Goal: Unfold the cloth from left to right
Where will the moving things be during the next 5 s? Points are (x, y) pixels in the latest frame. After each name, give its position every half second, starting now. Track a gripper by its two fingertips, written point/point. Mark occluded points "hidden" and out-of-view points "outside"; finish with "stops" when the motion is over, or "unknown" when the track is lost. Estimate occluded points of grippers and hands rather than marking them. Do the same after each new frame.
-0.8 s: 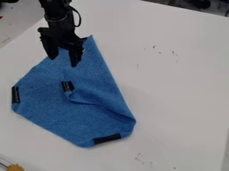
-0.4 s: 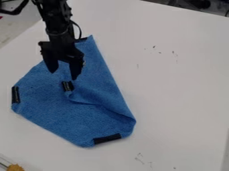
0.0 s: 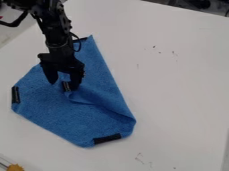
blue cloth with black tabs: (75, 95) (75, 95) (75, 95) (75, 95) (75, 95) (74, 94) (72, 94) (70, 93) (69, 94) (68, 95) (70, 96)
black robot gripper: (53, 84)/(73, 90) (55, 83)/(72, 89) (61, 86)/(67, 87) (53, 83)/(70, 89) (53, 84)/(70, 91) (52, 84)/(69, 91) (51, 83)/(67, 90) (50, 82)/(66, 89) (56, 86)/(64, 89) (71, 76)/(75, 77) (94, 65)/(98, 67)

